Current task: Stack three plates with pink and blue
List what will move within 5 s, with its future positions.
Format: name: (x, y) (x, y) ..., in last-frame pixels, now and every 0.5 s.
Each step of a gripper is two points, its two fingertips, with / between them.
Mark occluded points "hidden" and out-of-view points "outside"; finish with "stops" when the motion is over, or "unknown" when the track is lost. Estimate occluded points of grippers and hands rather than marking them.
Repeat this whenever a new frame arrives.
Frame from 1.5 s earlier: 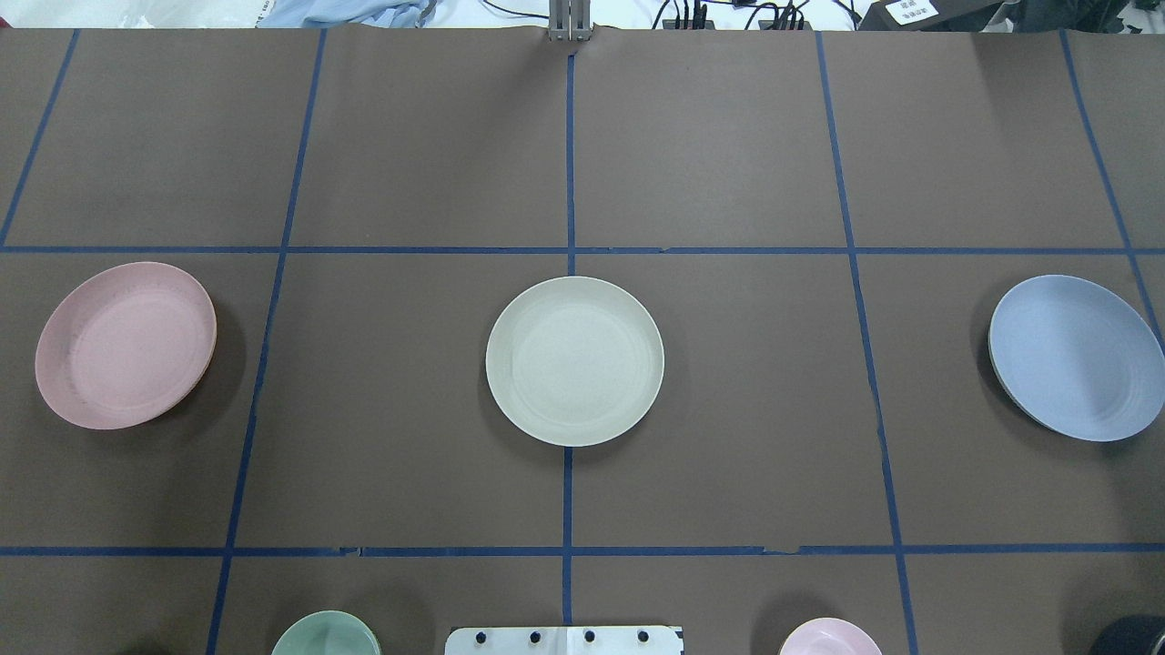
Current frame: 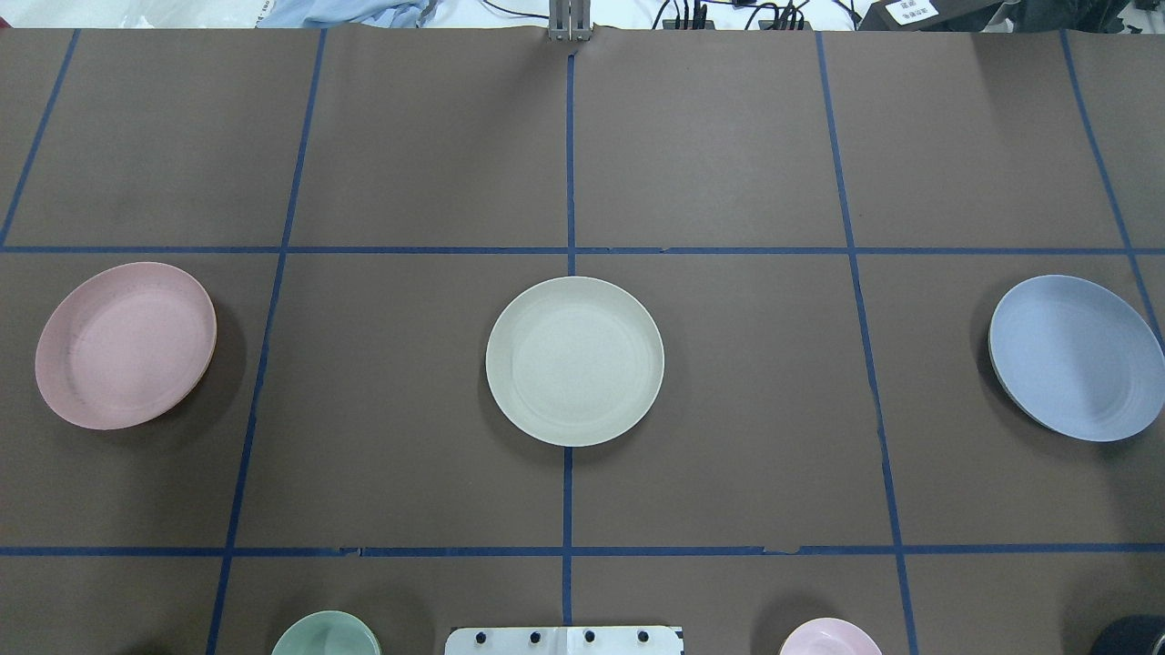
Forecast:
pink plate: (126, 346) (126, 346) (126, 346) (126, 346) (128, 347) (132, 350) (144, 334) (163, 300) (192, 266) (335, 265) (424, 290)
robot's left gripper: outside outside outside/(41, 322) (28, 356)/(81, 351) (58, 359)/(72, 358) (58, 358)/(67, 357) (54, 352)/(59, 351) (56, 313)/(60, 312) (121, 273)/(125, 272) (246, 293)/(250, 290) (333, 324)/(337, 322)
robot's right gripper: outside outside outside outside outside outside outside outside outside outside (1155, 365)/outside

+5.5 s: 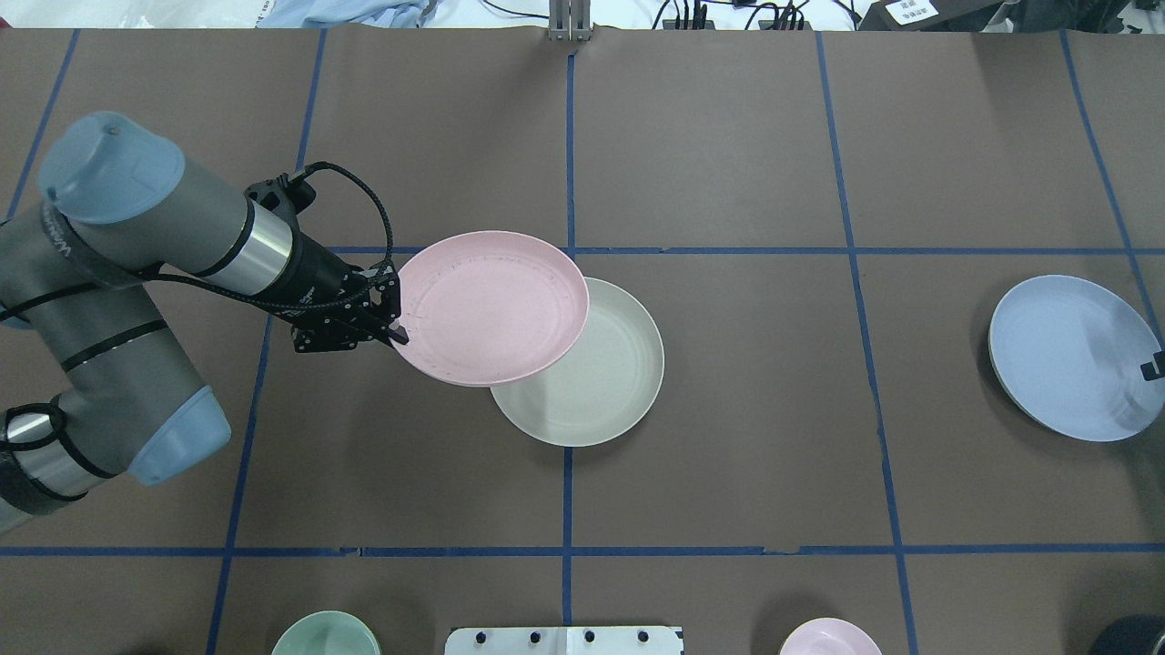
pink plate: (490, 309) (501, 314) (525, 333) (571, 363) (576, 360) stops
blue plate: (1078, 358) (1078, 358) (1072, 367) (1060, 381) (1062, 367) (1044, 345) (986, 306) (921, 274) (808, 300) (694, 325) (616, 340)
robot's left gripper: (396, 339)/(400, 337) (414, 347)/(417, 345) (450, 375)/(453, 373) (485, 392)/(489, 390) (489, 390)/(493, 387) (478, 382)/(508, 363) (425, 350)/(482, 308) (341, 313)/(404, 279) (275, 289)/(341, 261) (239, 275)/(306, 250) (234, 275)/(302, 251)
robot's right gripper: (1142, 374)/outside (1133, 379)/outside (1136, 381)/(1159, 380) (1126, 372)/(1129, 372) (1138, 355)/(1140, 355) (1140, 335)/(1142, 335) (1117, 299)/(1120, 299) (1013, 275)/(1016, 276) (854, 293)/(857, 294) (745, 324)/(748, 325) (696, 342)/(699, 343)

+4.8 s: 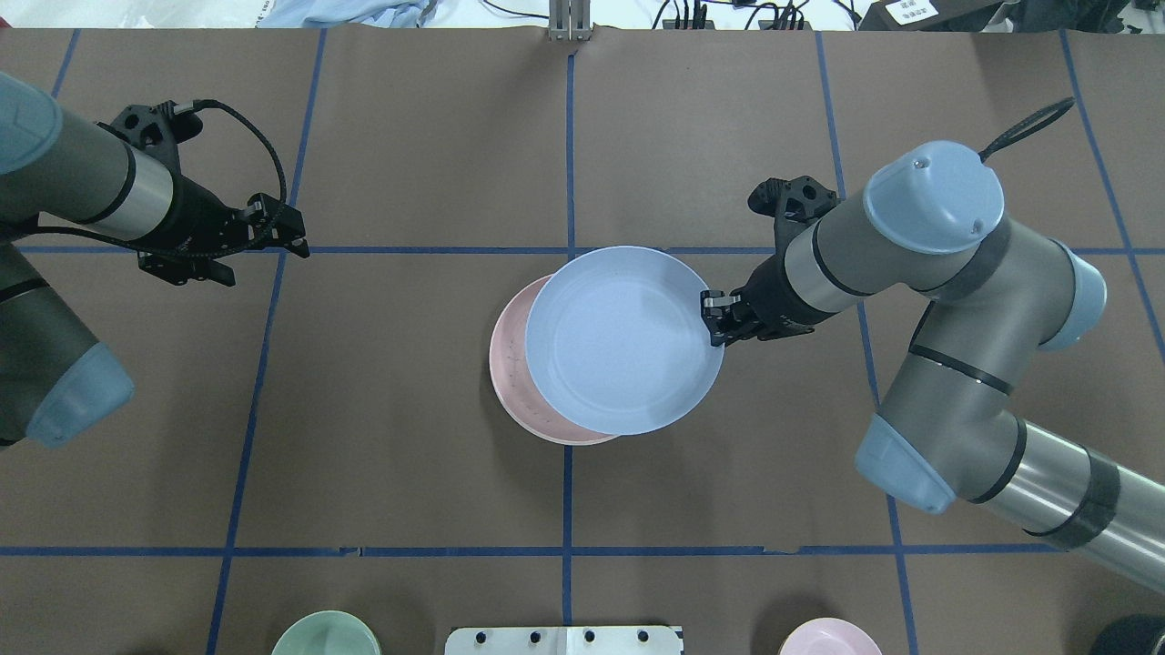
blue plate: (624, 340) (603, 340) (587, 346) (583, 355) stops
robot's left gripper: (235, 275)/(302, 251) (233, 276)/(301, 251) (232, 277)/(300, 252) (226, 276)/(294, 252) (154, 251)/(226, 236) outside/(47, 219) outside outside outside outside outside
robot's right gripper: (712, 339)/(715, 340) (683, 343)/(686, 344) (671, 340)/(676, 341) (649, 329)/(699, 337) (744, 262)/(815, 272) (950, 236)/(1026, 223) (1155, 251)/outside outside outside outside outside

